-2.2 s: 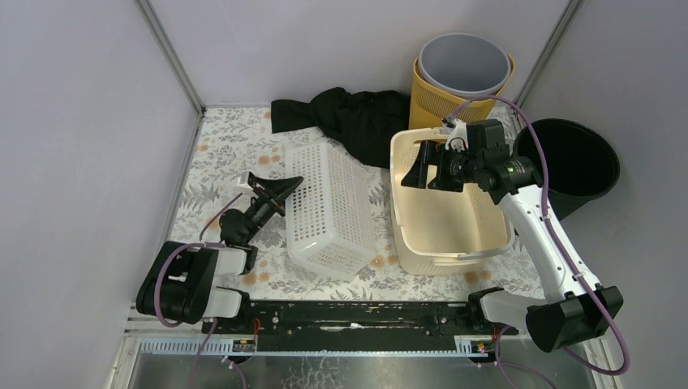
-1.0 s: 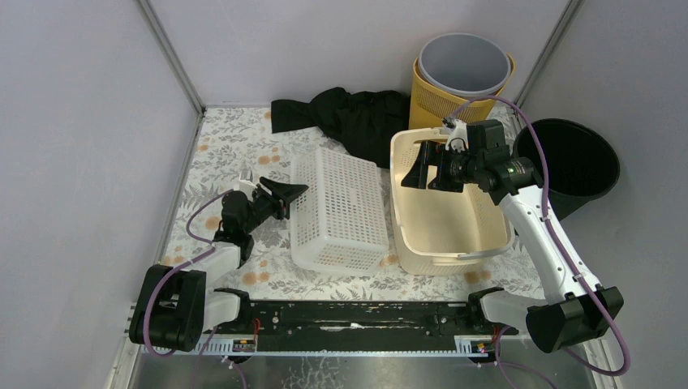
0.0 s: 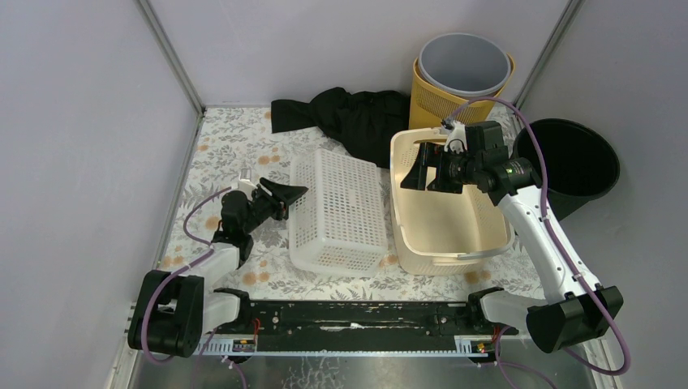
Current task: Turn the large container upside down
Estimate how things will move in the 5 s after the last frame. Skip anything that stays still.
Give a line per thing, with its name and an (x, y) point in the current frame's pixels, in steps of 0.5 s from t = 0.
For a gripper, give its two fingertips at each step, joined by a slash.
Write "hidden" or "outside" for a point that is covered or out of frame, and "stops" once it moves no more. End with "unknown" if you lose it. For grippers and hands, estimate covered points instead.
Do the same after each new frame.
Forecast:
robot's left gripper: (304, 195)/(306, 186) (303, 199)/(306, 189) (303, 201)/(306, 191) (301, 202)/(304, 192) (299, 202)/(301, 193) (295, 205)/(298, 195) (290, 205)/(294, 195) (286, 216)/(292, 203) (279, 217)/(287, 204) (282, 195)/(293, 184) (319, 202)/(336, 198)
robot's right gripper: (402, 185)/(427, 187) (401, 186)/(426, 188) (399, 186)/(424, 188) (399, 186)/(424, 188) (398, 187)/(423, 189) (396, 189)/(421, 190) (395, 189)/(420, 190) (395, 192)/(420, 193) (395, 191)/(419, 193) (391, 193)/(415, 194) (389, 193)/(414, 193)

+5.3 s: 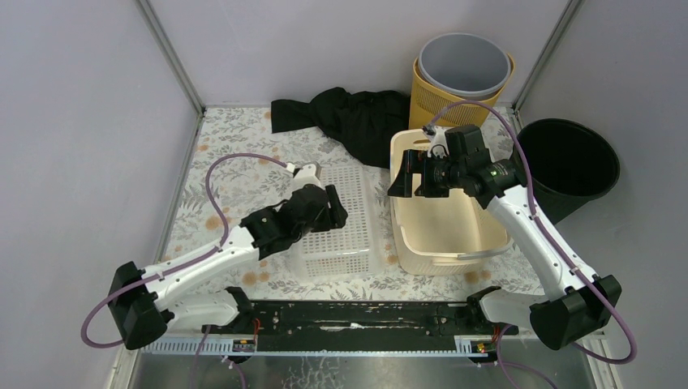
white perforated basket: (334, 224) (332, 220) (311, 212) (290, 204) (280, 201) (270, 200) (259, 198) (246, 191) stops
robot's left gripper: (326, 215)/(345, 212) (323, 216)/(343, 212) (295, 207)/(312, 198) (272, 198)/(287, 187) (252, 195)/(265, 181) (239, 194)/(251, 179) (234, 191)/(245, 176) (224, 185)/(234, 169) (222, 180)/(230, 164) (226, 172)/(236, 154) (285, 162)/(301, 151)
robot's right gripper: (389, 192)/(414, 192) (389, 192)/(414, 192) (379, 192)/(402, 190) (348, 196)/(372, 192) (323, 191)/(338, 190) (303, 191)/(316, 191) (286, 192)/(300, 192) (277, 188)/(292, 188) (278, 192)/(299, 191) (291, 157)/(314, 150) (317, 191)/(340, 184)

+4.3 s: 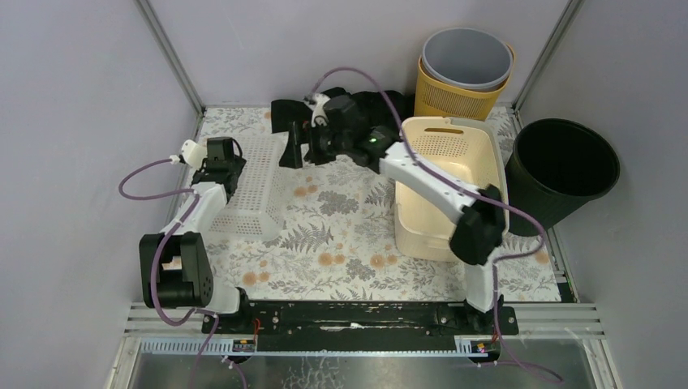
white perforated basket: (243, 188) (243, 188) (242, 188) (241, 188) (236, 188) (233, 188) (227, 187) (222, 186) stops
robot's left gripper: (224, 177)/(233, 161) (254, 162)/(270, 146) (301, 176)/(317, 167) (290, 182)/(307, 172) (274, 173)/(290, 161) (271, 166)/(286, 154) (270, 167)/(283, 154) (264, 170)/(277, 156) (272, 153)/(286, 141) (259, 165)/(276, 151) (237, 190)/(261, 169)
robot's right gripper: (281, 164)/(304, 159) (312, 185)/(335, 178) (327, 195)/(350, 187) (345, 227)/(368, 218) (345, 231)/(367, 222) (344, 235)/(366, 226) (341, 244)/(362, 237) (336, 242)/(357, 236) (338, 241)/(359, 235) (348, 242)/(368, 235) (351, 245)/(371, 239)

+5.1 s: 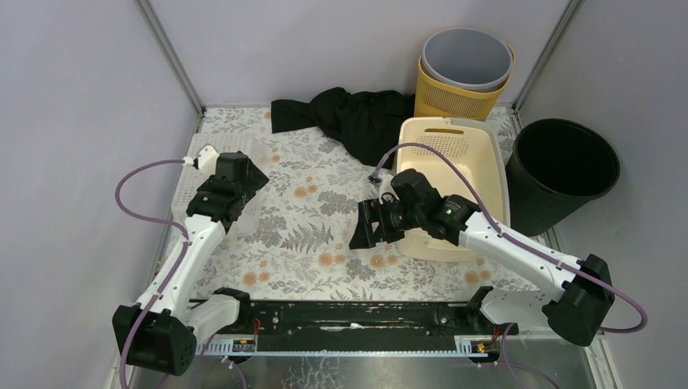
white perforated basket: (220, 185) (220, 185) (220, 185) (220, 185) (220, 184) (221, 180) (221, 167) (223, 156) (224, 147) (224, 141) (224, 137)
robot's left gripper: (234, 198)/(257, 176) (224, 215)/(242, 192) (214, 216)/(228, 194) (215, 214)/(219, 207) (215, 219)/(218, 214) (216, 217)/(218, 213) (220, 200)/(222, 195) (213, 190)/(215, 186) (213, 181)/(216, 177) (218, 182)/(220, 178) (217, 171)/(219, 167)

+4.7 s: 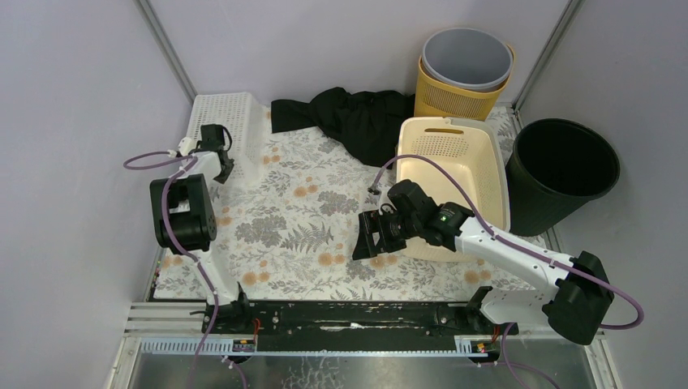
robot's left gripper: (218, 176)/(220, 172) (218, 175)/(220, 170) (225, 185)/(231, 169) (237, 167)/(254, 145) (278, 183)/(297, 171) (308, 193)/(318, 188) (315, 190)/(323, 186) (311, 187)/(325, 180) (307, 188)/(323, 180) stops
robot's right gripper: (354, 256)/(373, 251) (354, 256)/(374, 251) (357, 250)/(378, 244) (342, 234)/(363, 227) (330, 201)/(351, 193) (340, 182)/(366, 175) (343, 173)/(373, 166) (383, 162)/(415, 160) (384, 178)/(410, 174) (389, 196)/(407, 192) (396, 200)/(403, 199)

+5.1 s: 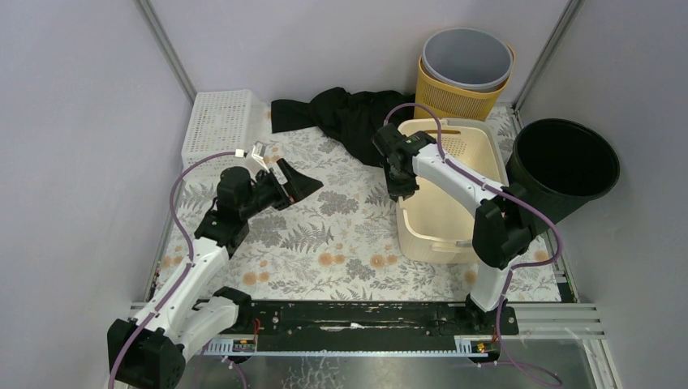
large cream basket: (451, 190) (448, 189) (439, 188) (422, 188) (409, 187) (395, 188) (378, 189) (362, 194) (347, 198) (331, 203) (320, 204)
robot's left gripper: (306, 191)/(322, 182) (305, 193)/(321, 185) (301, 196)/(319, 187) (301, 196)/(319, 187) (301, 196)/(319, 187) (301, 195)/(318, 187) (294, 192)/(313, 183) (288, 185)/(307, 177) (280, 181)/(300, 174) (278, 180)/(298, 174) (274, 178)/(294, 172)
robot's right gripper: (397, 200)/(401, 200) (396, 201)/(400, 201) (390, 198)/(392, 198) (376, 194)/(379, 194) (367, 189)/(370, 189) (360, 187)/(362, 187) (349, 186)/(351, 186) (338, 188)/(340, 189) (326, 187)/(327, 189) (316, 191)/(317, 192) (303, 184)/(304, 185)

